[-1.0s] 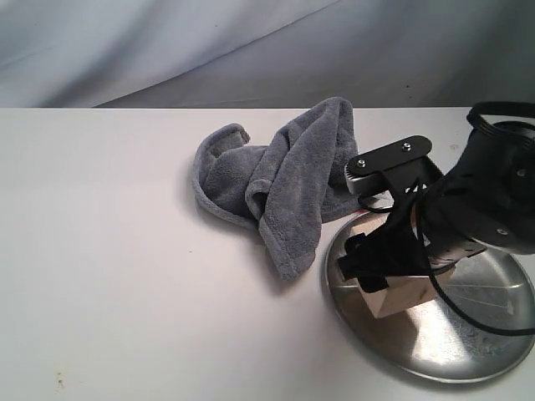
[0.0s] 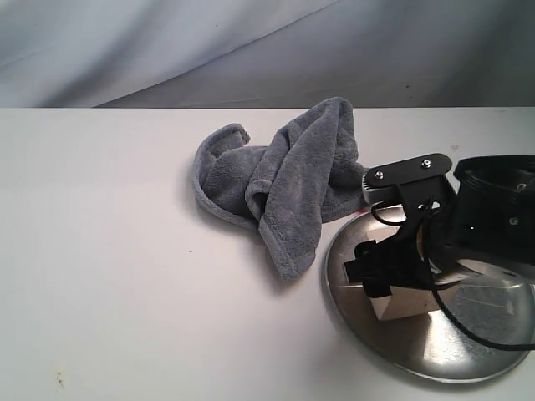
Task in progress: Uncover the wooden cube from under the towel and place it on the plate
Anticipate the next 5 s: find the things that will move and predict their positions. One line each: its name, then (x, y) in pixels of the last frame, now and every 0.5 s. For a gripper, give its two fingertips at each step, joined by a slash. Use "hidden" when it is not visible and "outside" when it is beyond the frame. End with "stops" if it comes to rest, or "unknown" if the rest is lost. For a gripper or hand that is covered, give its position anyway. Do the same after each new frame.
robot's right gripper: (371, 271)/(438, 257) (368, 279)/(433, 264) (365, 274)/(431, 261) (364, 274)/(439, 259) (349, 183)/(428, 155) (409, 84)/(442, 63) outside outside outside outside outside

